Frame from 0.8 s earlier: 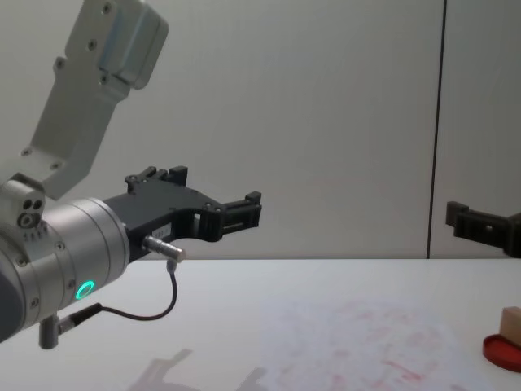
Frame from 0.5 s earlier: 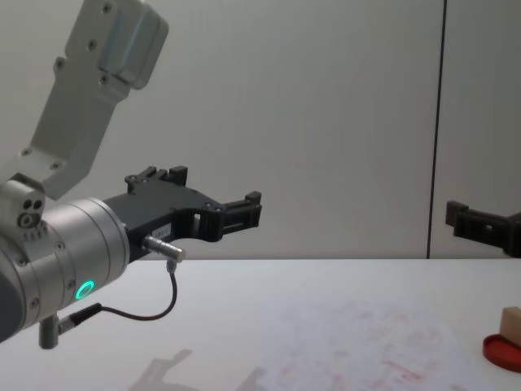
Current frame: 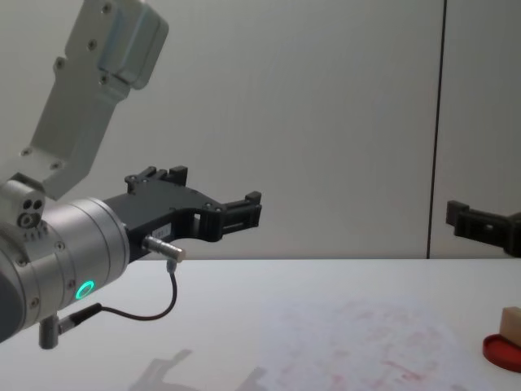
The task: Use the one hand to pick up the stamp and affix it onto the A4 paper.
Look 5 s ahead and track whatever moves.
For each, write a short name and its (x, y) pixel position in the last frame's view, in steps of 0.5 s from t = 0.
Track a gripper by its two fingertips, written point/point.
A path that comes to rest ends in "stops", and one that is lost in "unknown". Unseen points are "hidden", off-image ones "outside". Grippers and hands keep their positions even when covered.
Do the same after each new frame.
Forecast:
wooden block stamp: (519, 329) (519, 329) (519, 329) (519, 329) (519, 329) (519, 329) (516, 322) (487, 297) (428, 289) (401, 303) (373, 317)
right gripper: (455, 213)/(519, 200) (479, 233)/(519, 222) (488, 266)/(519, 258) (496, 298)/(519, 291) (501, 319)/(519, 312) (512, 328)/(519, 322) (515, 318)/(519, 314) (486, 294)/(505, 289) (427, 285)/(446, 280) (398, 299)/(417, 294) (370, 312)/(388, 308)

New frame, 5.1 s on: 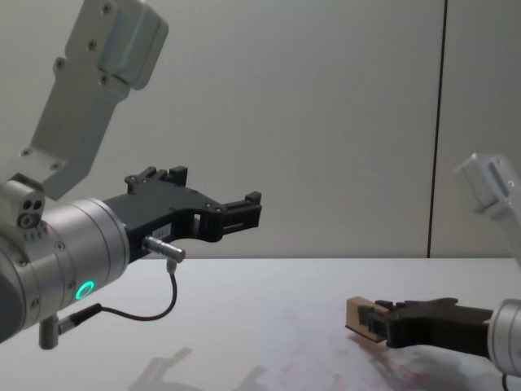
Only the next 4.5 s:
wooden block stamp: (367, 319) (366, 324) (365, 329) (370, 301) (404, 262) (452, 271) (497, 305) (514, 327) stops
right gripper: (364, 315)/(383, 310) (363, 321)/(381, 315) (362, 326)/(380, 321) (368, 298)/(386, 294) (402, 259)/(421, 255) (449, 267)/(468, 263) (496, 302)/(512, 297) (514, 324)/(519, 320) (501, 328)/(519, 322) (486, 315)/(519, 310)

